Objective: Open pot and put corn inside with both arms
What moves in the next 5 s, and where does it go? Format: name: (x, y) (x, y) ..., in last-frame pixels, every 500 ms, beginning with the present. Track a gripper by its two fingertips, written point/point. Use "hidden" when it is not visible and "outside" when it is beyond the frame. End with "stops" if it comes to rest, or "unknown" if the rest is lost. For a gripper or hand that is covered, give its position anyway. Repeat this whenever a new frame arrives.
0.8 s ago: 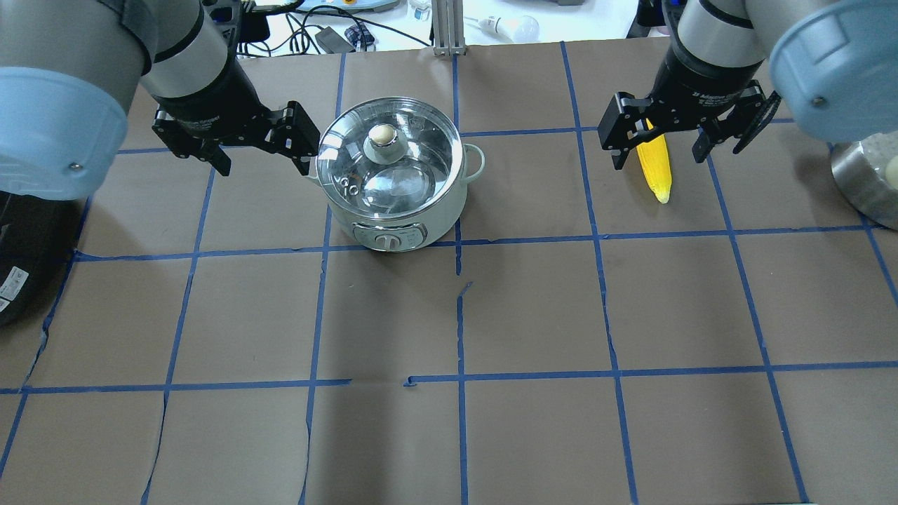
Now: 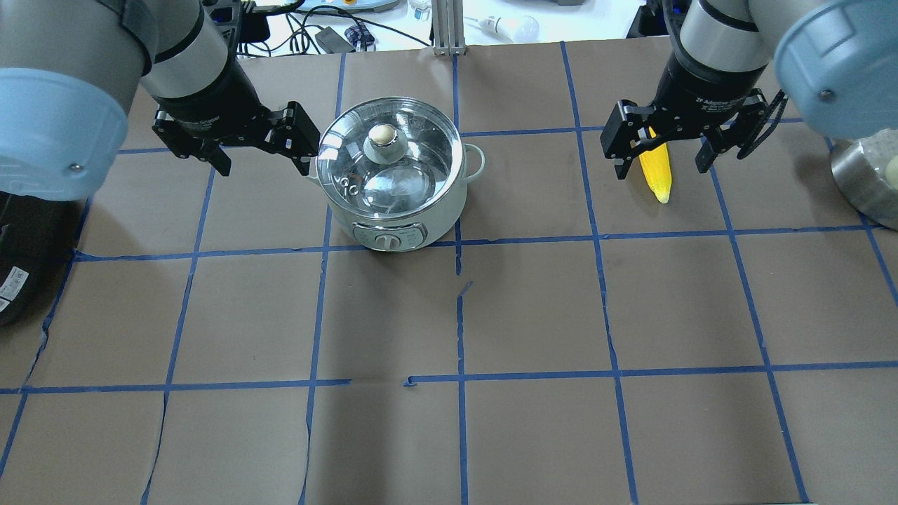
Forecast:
robot's left gripper: (232, 171)/(304, 169) (232, 170)/(304, 169) (230, 171)/(303, 169) (233, 173)/(305, 170) (231, 175)/(303, 173) (233, 176)/(304, 173) (242, 161)/(310, 156) (314, 137)/(374, 132) (351, 140)/(405, 137) (355, 140)/(407, 138) (367, 142)/(396, 141)
robot's right gripper: (621, 174)/(695, 168) (622, 172)/(696, 166) (627, 170)/(704, 164) (626, 168)/(701, 161) (645, 157)/(714, 154) (643, 147)/(703, 146) (646, 154)/(700, 153) (638, 155)/(687, 155) (628, 162)/(674, 162) (628, 160)/(671, 159) (639, 155)/(659, 155)

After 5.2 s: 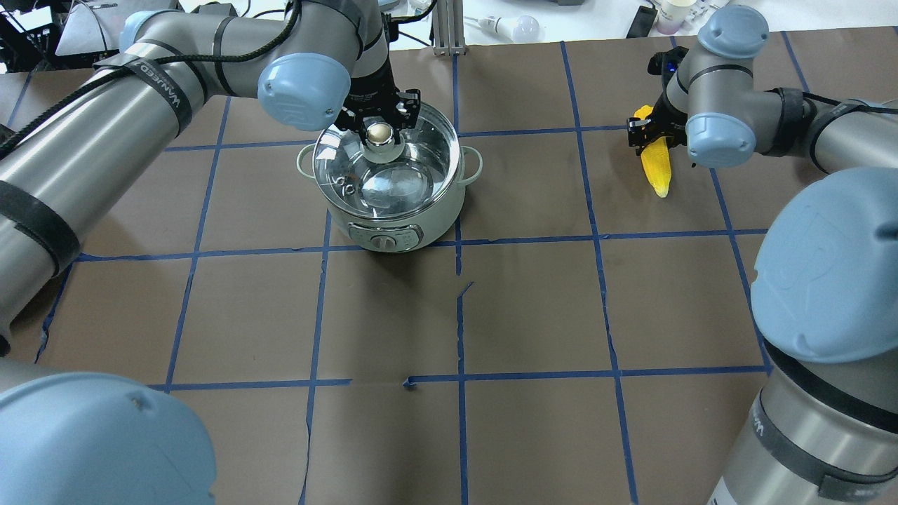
glass pot lid: (386, 154) (375, 137) (317, 121) (265, 155) (213, 189) (192, 214) (197, 230) (202, 245) stops
yellow corn cob: (652, 151) (618, 135) (536, 123) (480, 141) (424, 159) (400, 168) (403, 171) stops
robot's left gripper: (367, 141)/(396, 140) (361, 117)/(391, 115) (293, 104)/(324, 101) (215, 133)/(246, 130) (178, 174)/(206, 172) (170, 209)/(197, 207) (179, 231)/(205, 229) (174, 232)/(209, 230) (159, 195)/(211, 194) (177, 136)/(240, 139) (187, 153)/(260, 156)
robot's right gripper: (639, 151)/(660, 151) (604, 135)/(627, 135) (522, 115)/(542, 115) (438, 125)/(458, 125) (395, 150)/(413, 150) (389, 156)/(412, 155) (380, 140)/(433, 140) (454, 117)/(513, 119) (561, 116)/(627, 118) (607, 123)/(675, 122) (619, 134)/(691, 133)

